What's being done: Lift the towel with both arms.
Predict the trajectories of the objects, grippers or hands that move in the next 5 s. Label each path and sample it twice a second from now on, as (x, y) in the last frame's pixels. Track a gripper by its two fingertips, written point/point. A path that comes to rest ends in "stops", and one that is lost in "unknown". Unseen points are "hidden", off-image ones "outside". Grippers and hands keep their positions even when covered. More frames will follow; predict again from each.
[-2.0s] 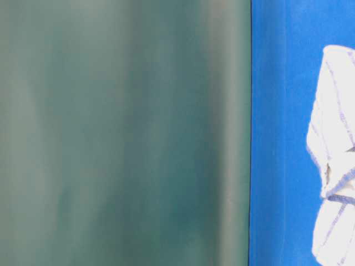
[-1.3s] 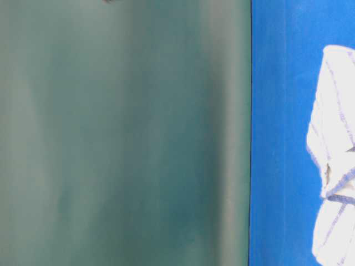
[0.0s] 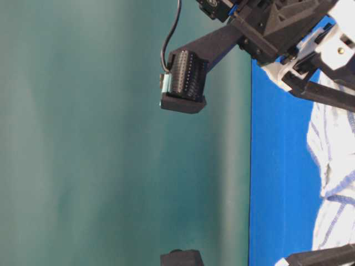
white towel with blue stripes: (336, 158) (338, 160) (316, 161) (136, 149) (65, 144) (155, 146) (294, 144) (328, 143) stops
left gripper: (354, 249)/(354, 265) (354, 248)/(354, 255) (284, 238)/(285, 243) (87, 232)/(89, 236) outside outside (32, 229)/(39, 234) (177, 221)/(194, 241) (314, 222)/(327, 247) (346, 213)/(354, 239) (352, 219)/(354, 230)
right gripper: (354, 105)/(354, 84) (354, 101)/(354, 95) (293, 108)/(295, 103) (68, 72)/(71, 68) outside outside (30, 74)/(37, 69) (174, 72)/(187, 60) (316, 84)/(324, 65) (353, 90)/(354, 69) (354, 92)/(354, 81)

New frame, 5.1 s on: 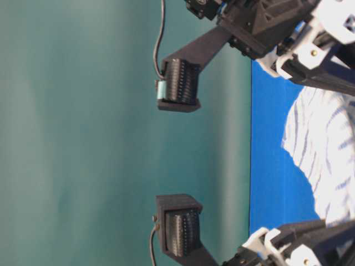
white towel with blue stripes: (328, 144) (256, 166) (181, 159) (107, 151) (184, 140) (327, 127) (327, 127) (328, 128) (329, 130) (330, 131) (302, 141)
left gripper: (354, 223)/(354, 228) (234, 229)/(237, 235) outside outside outside (31, 214)/(36, 223) (177, 215)/(186, 235) (287, 201)/(312, 216) (351, 195)/(353, 222) (354, 207)/(354, 216) (294, 209)/(295, 214)
right gripper: (354, 92)/(354, 86) (201, 108)/(203, 103) outside outside outside outside (161, 72)/(171, 64) (312, 73)/(336, 65) (353, 69)/(354, 54) (354, 69)/(354, 62) (292, 82)/(295, 77)

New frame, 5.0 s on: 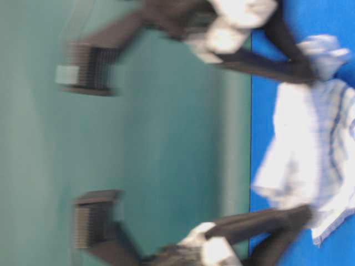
white towel with blue stripes: (311, 139) (193, 133) (129, 114) (151, 126) (271, 134) (327, 127) (327, 127) (327, 127) (328, 128) (326, 131) (292, 137)
left gripper: (310, 209)/(311, 214) (102, 180)/(104, 185) (10, 155)/(12, 160) outside outside (43, 215)/(46, 222) (190, 210)/(191, 228) (336, 206)/(336, 235) (354, 197)/(354, 225) (344, 210)/(345, 217) (317, 223)/(319, 229)
right gripper: (311, 81)/(314, 76) (171, 88)/(175, 83) outside outside outside outside outside (354, 84)/(354, 69) (354, 88)/(354, 75) (346, 93)/(347, 88) (324, 96)/(327, 91)

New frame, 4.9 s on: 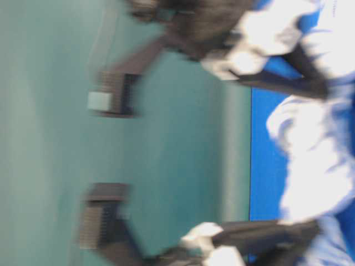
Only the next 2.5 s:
white towel with blue stripes: (319, 136) (222, 142) (125, 148) (68, 149) (176, 133) (285, 117)
left gripper: (317, 223)/(319, 229) outside outside outside outside (35, 205)/(41, 211)
right gripper: (324, 96)/(327, 91) outside outside outside outside (22, 95)/(27, 89)

